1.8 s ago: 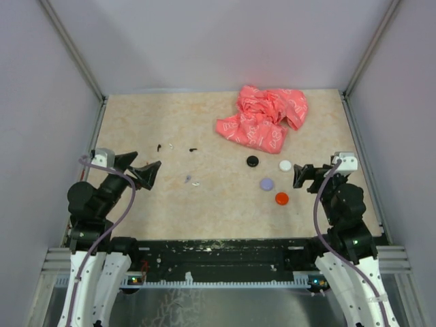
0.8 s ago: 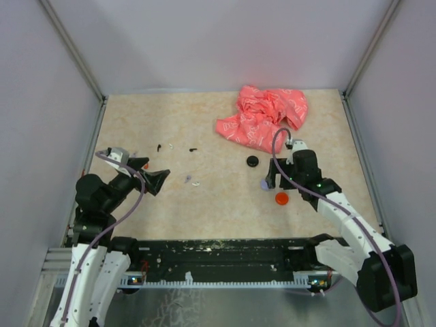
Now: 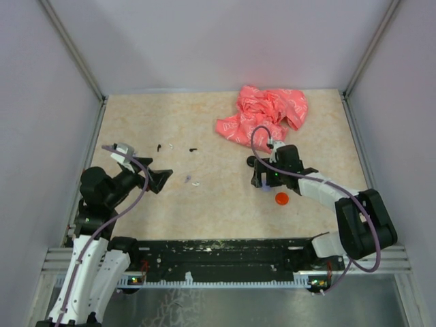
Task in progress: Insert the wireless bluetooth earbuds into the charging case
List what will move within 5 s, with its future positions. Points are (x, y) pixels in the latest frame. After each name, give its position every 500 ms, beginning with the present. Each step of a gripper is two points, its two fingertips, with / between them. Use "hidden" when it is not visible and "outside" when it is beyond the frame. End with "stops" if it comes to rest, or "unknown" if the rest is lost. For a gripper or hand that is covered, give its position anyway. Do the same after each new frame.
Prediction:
purple charging case: (266, 184) (258, 190) (252, 194) hidden hidden (245, 196) (243, 196) hidden hidden (236, 184) (233, 183)
robot's left gripper: (154, 159)/(172, 170) (154, 159)/(172, 170) (153, 159)/(171, 170) (154, 160)/(172, 170) (159, 160)/(174, 171) (171, 168)/(182, 175) (187, 180)/(197, 185) (193, 182)/(202, 186) (201, 184)/(209, 187) (213, 185)/(220, 189) (223, 182)/(229, 186)
robot's right gripper: (252, 183)/(270, 180) (244, 194)/(262, 189) (245, 198)/(263, 191) (245, 198)/(258, 192) (245, 198)/(257, 192) (243, 201)/(258, 192) (241, 202)/(255, 192) (242, 203)/(252, 195) (238, 197)/(247, 190) (231, 190)/(240, 182) (227, 189)/(235, 180)

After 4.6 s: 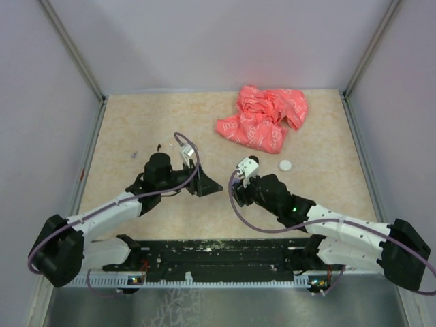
purple charging case: (236, 184) (232, 183) (231, 182) (224, 176) (215, 170) (218, 172) (221, 178) (222, 184) stops
robot's left gripper: (216, 184)/(223, 188) (224, 182)/(229, 185) (228, 184)/(230, 185) (223, 180)/(225, 182) (208, 170)/(211, 173) (215, 166)/(217, 170) (218, 177)/(219, 182) (219, 184)/(219, 189) (218, 186)/(218, 191) (218, 182)/(218, 191) (220, 179)/(220, 191)
robot's right gripper: (230, 190)/(239, 181) (227, 189)/(235, 180) (226, 188)/(234, 179) (222, 195)/(237, 179) (221, 191)/(238, 174) (221, 188)/(232, 166) (220, 192)/(225, 170) (220, 194)/(221, 180) (220, 191)/(221, 187) stops

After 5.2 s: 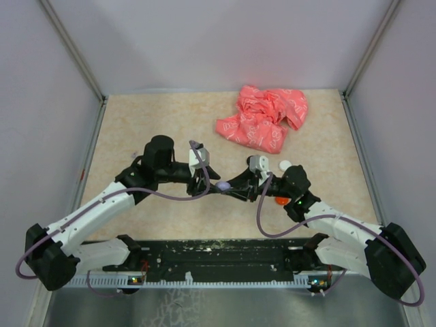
purple charging case: (223, 186) (223, 183) (227, 182) (235, 181) (238, 180) (238, 179) (238, 179) (238, 180) (238, 180) (238, 179) (239, 173)
robot's left gripper: (220, 178)/(221, 190) (216, 173)/(218, 183) (211, 163)/(214, 173) (184, 153)/(199, 162) (176, 163)/(196, 170) (183, 168)/(195, 171) (184, 176)/(190, 178) (188, 177)/(192, 179) (186, 179)/(189, 180) (187, 175)/(189, 175) (202, 158)/(204, 159)
robot's right gripper: (221, 189)/(222, 185) (221, 187)/(222, 183) (222, 190)/(223, 186) (233, 186)/(235, 182) (236, 185)/(238, 181) (237, 184)/(239, 180) (237, 184)/(239, 180) (237, 185)/(238, 181) (236, 185)/(238, 182) (237, 184)/(238, 181) (238, 178)/(240, 175)

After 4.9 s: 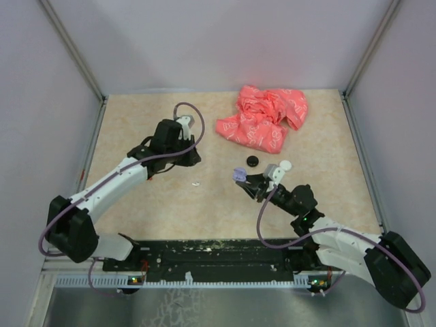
purple charging case: (239, 174) (238, 168) (241, 164) (243, 159) (245, 157) (245, 158) (248, 161) (253, 165) stops
robot's left gripper: (198, 159)/(200, 159) (216, 152)/(218, 152) (231, 152)/(233, 152) (240, 155)/(242, 155) (242, 155)/(245, 155) (238, 156)/(249, 157) (226, 154)/(243, 156) (195, 154)/(216, 153) (168, 159)/(188, 154) (133, 161)/(152, 154) (125, 160)/(137, 155)
robot's right gripper: (238, 179)/(240, 176) (237, 172)/(240, 169) (240, 163)/(243, 160) (240, 161)/(243, 159) (241, 161)/(243, 158) (241, 163)/(244, 160) (243, 165)/(246, 162) (251, 169)/(254, 166) stops

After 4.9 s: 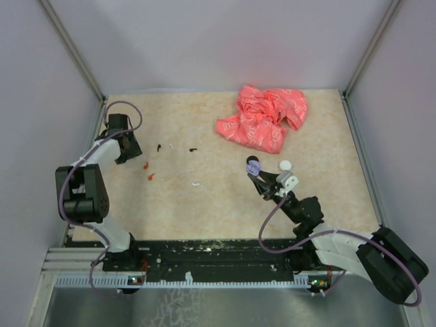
purple earbud: hidden (134, 155) (134, 155) (134, 155) (134, 156) (133, 157) (133, 157) (133, 158) (134, 158) (140, 158) (160, 153)
robot's left gripper: (124, 160)/(137, 155) (127, 159)/(138, 154) (131, 147)/(142, 143) (135, 150)/(144, 147) (136, 158)/(145, 156) (126, 152)/(138, 149) (129, 154)/(136, 153) (130, 157)/(136, 156) (132, 157)/(134, 157) (139, 160)/(141, 160) (165, 148)/(168, 148)

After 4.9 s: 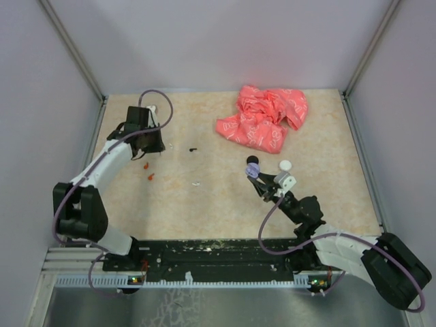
purple charging case: (253, 170) (247, 167) (242, 163) (237, 160) (237, 159) (237, 160) (236, 160) (236, 161) (236, 161) (235, 162) (233, 167)
robot's left gripper: (161, 148)/(163, 148) (191, 150)/(193, 150) (216, 149)/(218, 150) (235, 156)/(237, 158) (237, 155)/(240, 157) (239, 158)/(241, 159) (238, 158)/(240, 159) (236, 158)/(239, 160) (235, 157)/(243, 163) (228, 150)/(244, 165) (223, 154)/(235, 169)
robot's right gripper: (250, 174)/(253, 171) (247, 174)/(250, 171) (238, 165)/(241, 162) (233, 163)/(236, 161) (233, 163)/(236, 160) (232, 163)/(235, 161) (232, 164)/(235, 161) (232, 164)/(235, 161) (232, 164)/(234, 161) (233, 166)/(236, 163) (232, 174)/(234, 171)

